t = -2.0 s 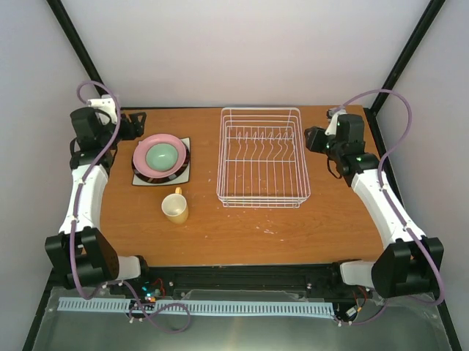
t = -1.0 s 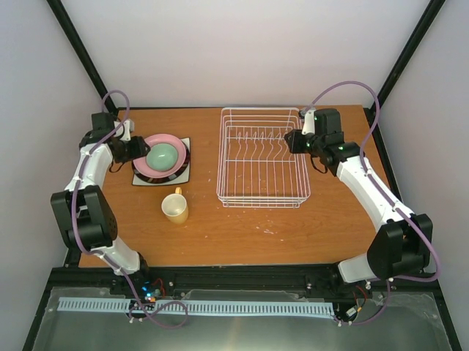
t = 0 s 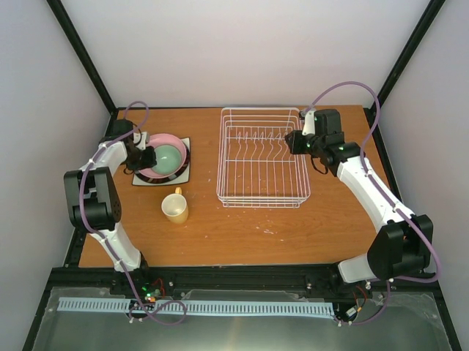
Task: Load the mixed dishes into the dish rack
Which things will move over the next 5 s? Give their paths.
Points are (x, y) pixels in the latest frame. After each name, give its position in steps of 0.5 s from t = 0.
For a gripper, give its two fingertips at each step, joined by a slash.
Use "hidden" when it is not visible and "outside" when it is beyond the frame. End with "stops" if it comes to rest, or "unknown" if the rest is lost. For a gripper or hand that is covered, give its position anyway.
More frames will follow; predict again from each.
green bowl: (166, 159) (166, 147) (204, 149) (219, 155) (222, 156) (221, 154) (221, 153) (222, 151) (230, 150) (237, 151) (250, 157)
robot's left gripper: (155, 163)/(156, 163) (156, 150)/(157, 150) (203, 136)/(203, 136) (222, 148)/(222, 149) (226, 149)/(226, 149) (227, 148)/(226, 148) (227, 147)/(226, 148) (230, 144)/(229, 145) (236, 138)/(235, 140) (236, 131)/(236, 133) (223, 119)/(225, 121)
robot's right gripper: (286, 138)/(291, 138) (284, 139)/(289, 139) (258, 152)/(259, 149) (246, 158)/(238, 159) (240, 157)/(232, 160) (237, 157)/(231, 160) (236, 156)/(230, 160) (235, 154)/(230, 158) (243, 151)/(239, 156) (250, 153)/(246, 158) (260, 159)/(258, 165)

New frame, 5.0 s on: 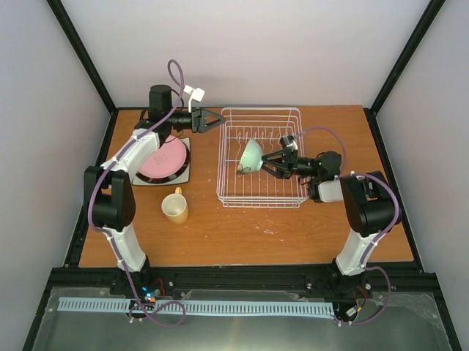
green bowl: (251, 157) (261, 135) (267, 175) (280, 182) (282, 187) (282, 189) (281, 190) (281, 190) (281, 190) (281, 191) (281, 195)
yellow mug: (175, 207) (175, 207) (175, 207) (175, 207) (175, 207) (175, 207) (175, 207) (175, 207) (175, 207) (178, 204) (180, 168)
robot's left gripper: (222, 118)/(224, 120) (200, 107)/(204, 109) (180, 109)/(188, 111) (171, 123)/(180, 125) (164, 138)/(174, 142) (170, 157)/(181, 164) (158, 178)/(170, 184) (160, 198)/(170, 203) (161, 202)/(172, 206) (169, 204)/(170, 205) (164, 158)/(165, 158)
robot's right gripper: (262, 159)/(259, 164) (269, 138)/(276, 139) (268, 173)/(281, 172) (278, 178)/(292, 175) (277, 183)/(290, 179) (274, 169)/(298, 164) (268, 161)/(291, 156) (266, 164)/(288, 158) (266, 163)/(288, 158) (269, 163)/(284, 158) (260, 157)/(268, 155)

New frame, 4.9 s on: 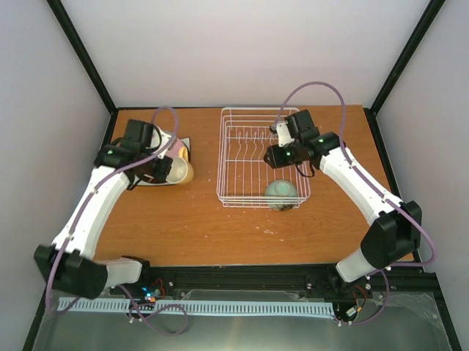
yellow mug: (179, 169) (185, 165) (183, 140) (188, 136) (188, 135) (188, 134) (188, 136) (206, 133) (241, 138) (251, 158) (243, 169)
robot's left gripper: (167, 166)/(168, 166) (176, 158)/(176, 158) (174, 137)/(175, 138) (182, 141)/(182, 141) (184, 140)/(185, 140) (184, 139)/(184, 139) (182, 134)/(187, 138) (141, 130)/(179, 143) (108, 131)/(153, 140) (127, 134)/(168, 144) (119, 137)/(161, 144)
robot's right gripper: (265, 159)/(273, 157) (234, 143)/(239, 144) (224, 142)/(229, 146) (214, 123)/(217, 129) (199, 123)/(202, 128) (199, 135)/(199, 135) (199, 137)/(199, 137) (220, 126)/(221, 126) (253, 140)/(254, 139) (259, 165)/(260, 164) (251, 173)/(252, 172)

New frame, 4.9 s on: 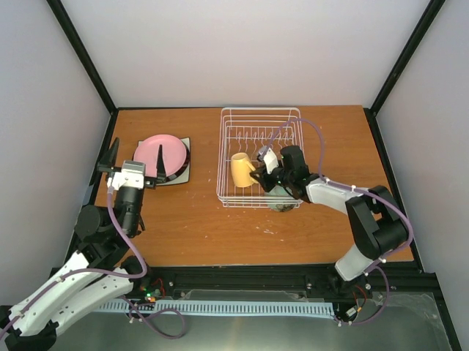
green bowl: (281, 195) (281, 195) (280, 196) (278, 198) (281, 200) (285, 202) (285, 203) (285, 203) (284, 205) stops
yellow mug: (243, 170) (238, 165) (234, 166) (237, 168) (243, 173) (248, 170) (249, 172) (249, 178) (247, 183) (250, 186) (252, 189)
white wire dish rack: (263, 157) (263, 157) (262, 157) (260, 157) (263, 159) (267, 162) (267, 162) (267, 163) stops
robot's left gripper: (120, 137)/(162, 145) (118, 138)/(160, 144) (112, 140)/(155, 145) (109, 140)/(152, 145) (111, 139)/(154, 145) (111, 139)/(153, 145) (111, 139)/(153, 145) (110, 139)/(153, 145) (107, 140)/(151, 145) (108, 140)/(151, 145) (121, 134)/(162, 141)
robot's right gripper: (251, 173)/(252, 172) (246, 169)/(247, 168) (242, 171)/(243, 170) (244, 187)/(247, 184) (249, 189)/(250, 188) (253, 187)/(255, 186) (254, 190)/(255, 189) (254, 196)/(256, 195) (251, 200)/(253, 198) (250, 201)/(259, 195) (256, 190)/(268, 182)

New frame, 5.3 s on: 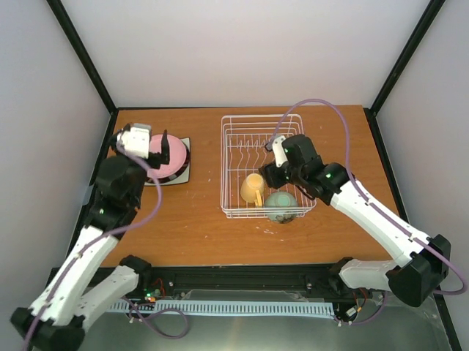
pink plate: (160, 156) (160, 156) (160, 156) (160, 156) (160, 156) (160, 156) (162, 152) (161, 128) (190, 107) (190, 107) (199, 105)
robot's left gripper: (130, 125)/(166, 131) (123, 126)/(132, 124) (130, 140)/(136, 137) (136, 157)/(141, 154) (130, 162)/(135, 159) (135, 166)/(139, 164) (139, 164)/(139, 164) (137, 140)/(138, 140) (163, 109)/(163, 109) (164, 110)/(164, 110) (171, 108)/(171, 108)
robot's right gripper: (261, 170)/(276, 161) (264, 128)/(273, 126) (260, 122)/(269, 120) (262, 117)/(270, 116) (258, 119)/(267, 119) (258, 116)/(266, 116) (258, 116)/(267, 116) (245, 114)/(253, 114) (220, 111)/(226, 112) stops

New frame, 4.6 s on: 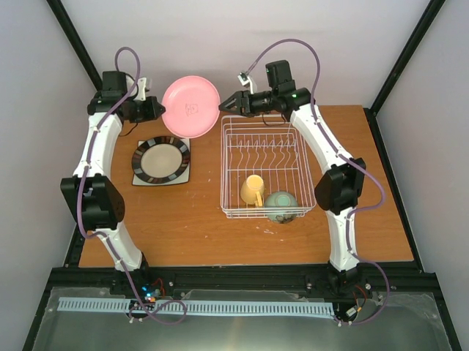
pink plate: (191, 107) (201, 106) (210, 111) (252, 95) (294, 113) (289, 117) (266, 109) (241, 135) (243, 138) (243, 143) (241, 149)
robot's left gripper: (164, 110)/(164, 110) (178, 108)/(178, 108) (186, 109)/(196, 107) (137, 84)/(164, 80) (130, 94)/(156, 89) (133, 97)/(158, 92) (131, 99)/(158, 94) (128, 109)/(155, 104) (126, 111)/(153, 105) stops
robot's right gripper: (219, 109)/(226, 110) (216, 107)/(222, 109) (222, 110)/(223, 111) (260, 92)/(262, 92) (309, 110)/(312, 110) (312, 137)/(315, 137) (279, 102)/(281, 102) (247, 136)/(250, 136) (251, 135)/(254, 135) (251, 139)/(254, 139) (248, 145)/(252, 145)

